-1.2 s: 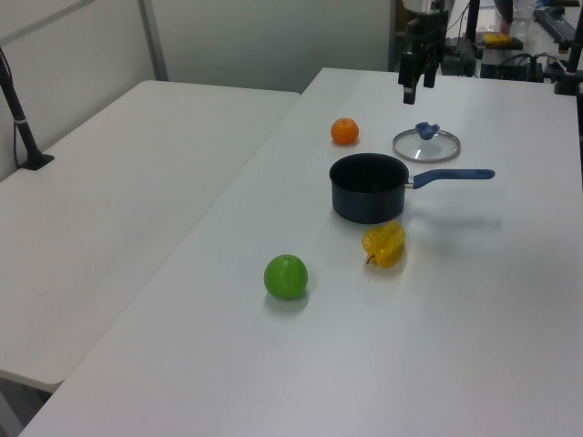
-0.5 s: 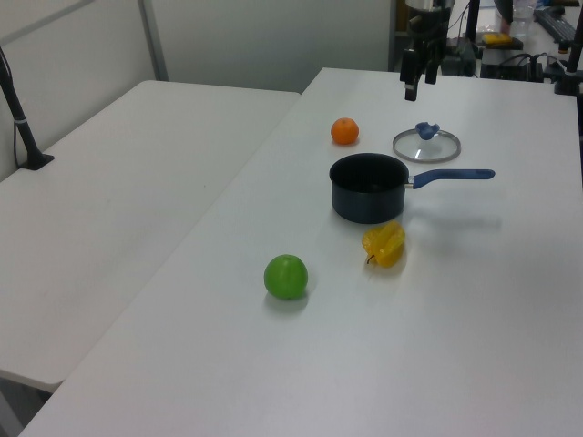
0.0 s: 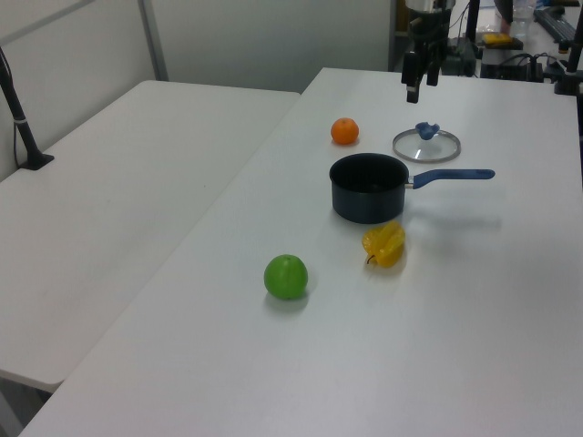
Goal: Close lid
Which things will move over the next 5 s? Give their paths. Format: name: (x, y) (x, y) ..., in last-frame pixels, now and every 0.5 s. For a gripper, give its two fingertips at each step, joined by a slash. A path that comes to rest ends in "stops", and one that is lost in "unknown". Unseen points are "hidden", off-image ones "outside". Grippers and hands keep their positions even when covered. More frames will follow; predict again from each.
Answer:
glass lid with blue knob: (426, 145) (426, 145) (426, 145) (426, 145) (426, 145) (426, 145) (426, 145) (426, 145) (427, 144) (428, 136) (432, 112)
gripper: (431, 87)/(413, 102) (431, 83)/(413, 99) (431, 82)/(413, 98) (432, 82)/(413, 98) (433, 80)/(415, 95) (437, 89)/(420, 103) (439, 104)/(425, 119) (436, 121)/(426, 136) (434, 127)/(426, 139) (432, 123)/(425, 134) (440, 94)/(432, 104)

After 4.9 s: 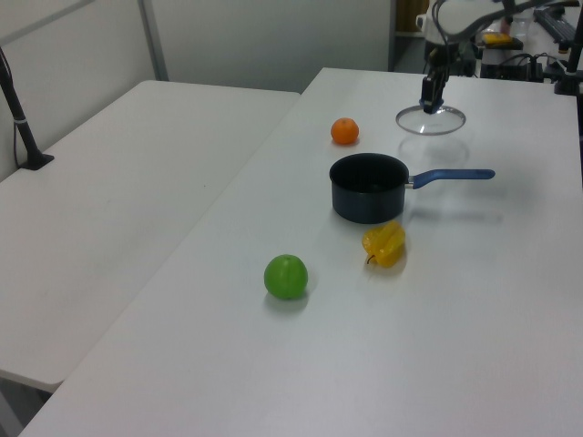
glass lid with blue knob: (431, 118) (422, 107) (393, 126) (379, 150) (372, 164) (367, 169) stops
gripper: (437, 103)/(429, 113) (430, 86)/(420, 95) (397, 107)/(387, 117) (383, 130)/(373, 143) (376, 144)/(367, 157) (374, 149)/(365, 163) (370, 151)/(360, 164) (373, 144)/(358, 164) (386, 118)/(370, 138) (419, 92)/(402, 110) (437, 86)/(419, 102)

